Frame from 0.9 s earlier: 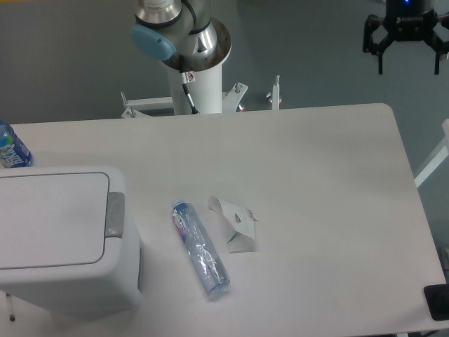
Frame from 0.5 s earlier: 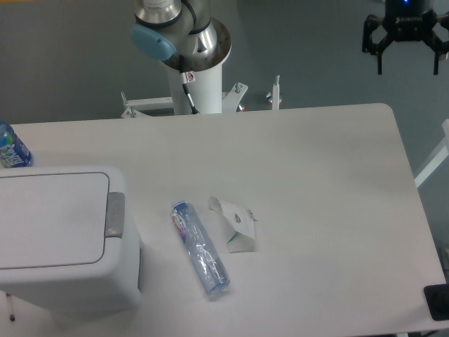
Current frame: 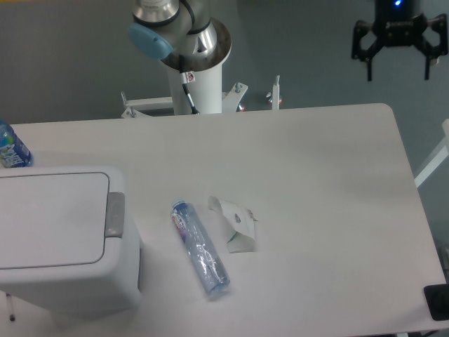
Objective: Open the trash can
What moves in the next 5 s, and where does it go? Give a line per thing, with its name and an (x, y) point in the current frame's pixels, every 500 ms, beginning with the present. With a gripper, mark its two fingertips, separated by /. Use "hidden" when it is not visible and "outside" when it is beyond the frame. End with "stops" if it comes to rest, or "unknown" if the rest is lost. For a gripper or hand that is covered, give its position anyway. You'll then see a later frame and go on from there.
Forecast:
gripper: (432, 74)/(377, 76) (395, 100)/(340, 106) (329, 144)/(274, 150) (255, 180)/(201, 185) (203, 204)/(150, 205) (179, 211)/(127, 210) (175, 217)/(123, 217) (173, 221)/(122, 221) stops

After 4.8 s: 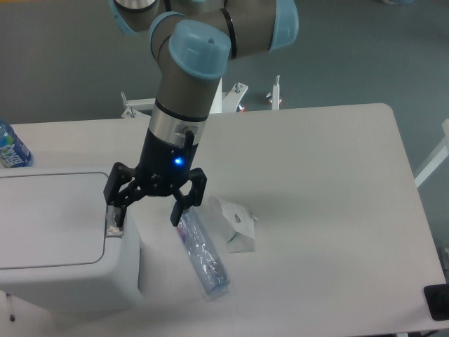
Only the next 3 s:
gripper: (173, 222)/(122, 223) (173, 223)/(122, 223) (174, 223)/(122, 223) (189, 213)/(131, 212) (315, 153)/(260, 169) (403, 107)/(350, 128) (448, 75)/(391, 89)

